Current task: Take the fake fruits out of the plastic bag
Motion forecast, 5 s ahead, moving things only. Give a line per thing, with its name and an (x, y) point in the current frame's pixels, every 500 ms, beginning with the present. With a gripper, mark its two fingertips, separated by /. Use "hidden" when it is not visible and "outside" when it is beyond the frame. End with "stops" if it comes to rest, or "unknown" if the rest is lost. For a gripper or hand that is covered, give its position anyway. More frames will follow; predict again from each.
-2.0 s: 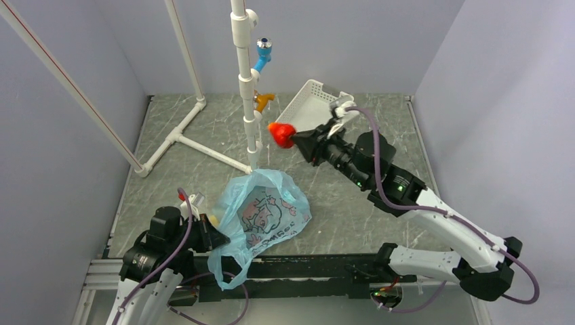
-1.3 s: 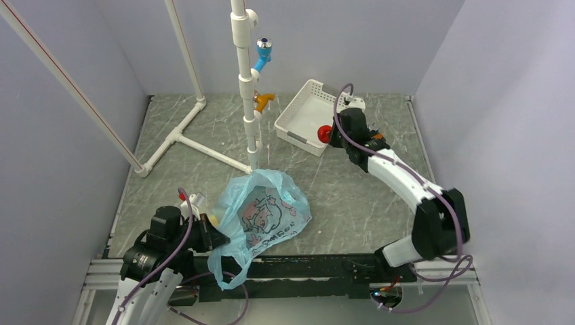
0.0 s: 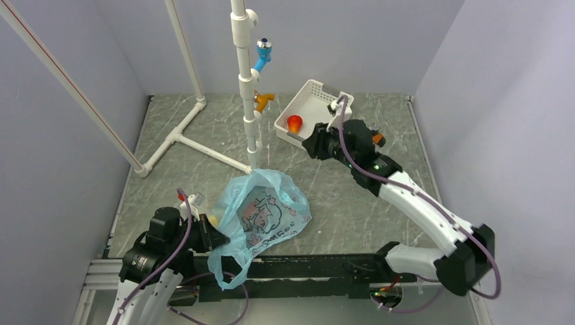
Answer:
yellow fake mango: (214, 220) (214, 220) (219, 217) (226, 213) hidden (223, 228) (226, 226) (229, 224) (229, 223) hidden hidden
light blue plastic bag: (258, 219) (257, 219) (254, 216) (249, 214) (242, 219) (237, 225) (239, 224) (240, 223) (240, 223) (241, 222) (245, 218)
robot's left gripper: (229, 239)/(229, 239) (229, 239)/(229, 239) (223, 230)/(223, 230) (219, 235)/(219, 235) (214, 244)/(214, 244) (211, 249)/(211, 249) (209, 251)/(209, 251) (210, 251)/(210, 251) (210, 251)/(210, 251) (211, 251)/(211, 251) (206, 242)/(206, 242)
robot's right gripper: (303, 143)/(311, 141) (249, 204)/(254, 190) (245, 224)/(248, 219) (233, 217)/(238, 209) (215, 225)/(225, 206) (210, 235)/(220, 211) (213, 234)/(224, 211) (214, 228)/(225, 204) (218, 233)/(227, 213) (224, 226)/(231, 212) (233, 219)/(241, 205)

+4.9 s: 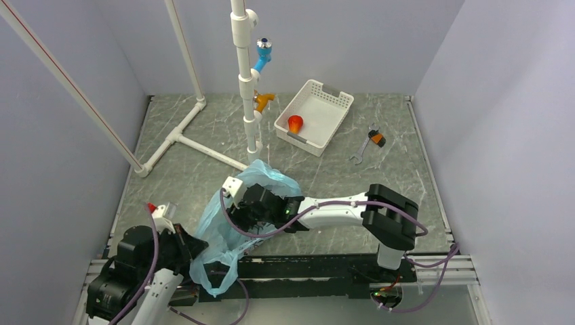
yellow fake mango: hidden (234, 215) (234, 218) hidden hidden hidden (238, 207) (235, 220) (229, 240) (241, 202) (293, 135)
light blue plastic bag: (244, 218) (246, 221) (247, 222) (243, 222) (237, 221) (239, 219) (242, 215) (247, 213) (252, 208) (255, 221) (257, 223)
robot's left gripper: (207, 243)/(207, 243) (214, 249)/(214, 249) (216, 251)/(216, 251) (216, 251)/(216, 251) (216, 250)/(216, 250) (216, 250)/(216, 250) (207, 241)/(207, 241) (214, 235)/(214, 235) (214, 222)/(214, 222) (209, 229)/(209, 229) (221, 236)/(221, 236)
robot's right gripper: (233, 219)/(241, 205) (238, 227)/(252, 204) (232, 221)/(241, 205) (218, 220)/(227, 204) (211, 221)/(222, 202) (215, 219)/(224, 204) (237, 210)/(249, 196) (235, 224)/(243, 208) (232, 249)/(235, 233) (236, 214)/(241, 193) (288, 138)/(306, 131)

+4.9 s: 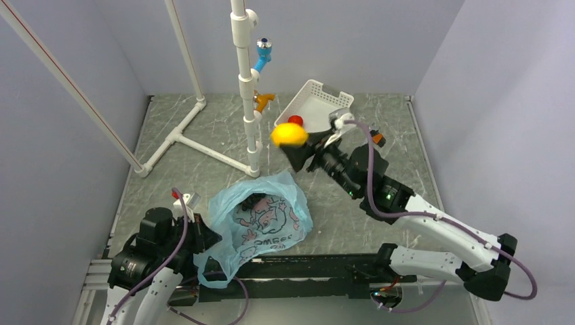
yellow fake mango: (289, 136) (320, 129) (318, 134) (318, 138) stops
robot's right gripper: (283, 143)/(300, 134) (317, 131)/(334, 134) (311, 129)/(327, 132) (311, 137)/(326, 139) (307, 138)/(328, 140) (306, 124)/(329, 126) (272, 163)/(288, 146) (228, 248)/(232, 223) (244, 229)/(250, 218) (248, 221)/(255, 212) (242, 209)/(254, 196)

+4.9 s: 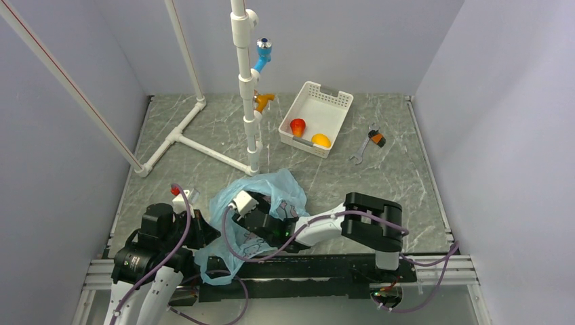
dark fake grape bunch: (253, 199) hidden hidden hidden (248, 205) (244, 215) (241, 216) (242, 179) (277, 139) (314, 114) (314, 113)
light blue plastic bag: (253, 220) (251, 215) (251, 211) (251, 211) (251, 211) (251, 212) (252, 213) (255, 214) (256, 212) (237, 204) (217, 192)
robot's left gripper: (219, 233)/(219, 233) (219, 233)/(219, 233) (220, 232)/(220, 232) (220, 232)/(220, 232) (219, 231)/(219, 231) (219, 229)/(219, 229) (218, 229)/(218, 229) (218, 229)/(218, 229) (218, 229)/(218, 229) (188, 195)/(188, 195) (153, 180)/(167, 178)
robot's right gripper: (244, 212)/(255, 200) (233, 200)/(251, 186) (238, 195)/(253, 187) (242, 193)/(246, 191) (245, 191)/(245, 191) (241, 207)/(241, 207) (241, 204)/(241, 204) (233, 175)/(233, 174) (283, 115)/(283, 115) (320, 107)/(321, 107) (320, 105)/(321, 105)

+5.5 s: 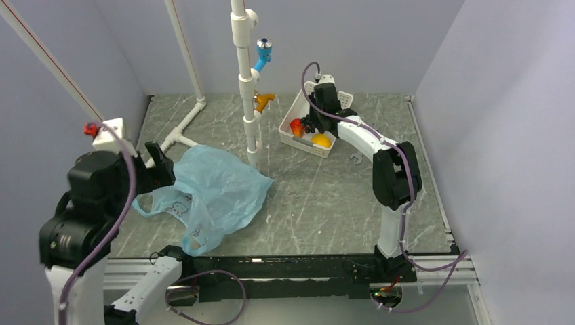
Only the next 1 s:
robot's left gripper: (136, 167)/(171, 161) (146, 173)/(177, 174) (97, 184)/(130, 197)
robot's right gripper: (313, 114)/(314, 114) (311, 127)/(327, 127) (340, 119)/(368, 116)

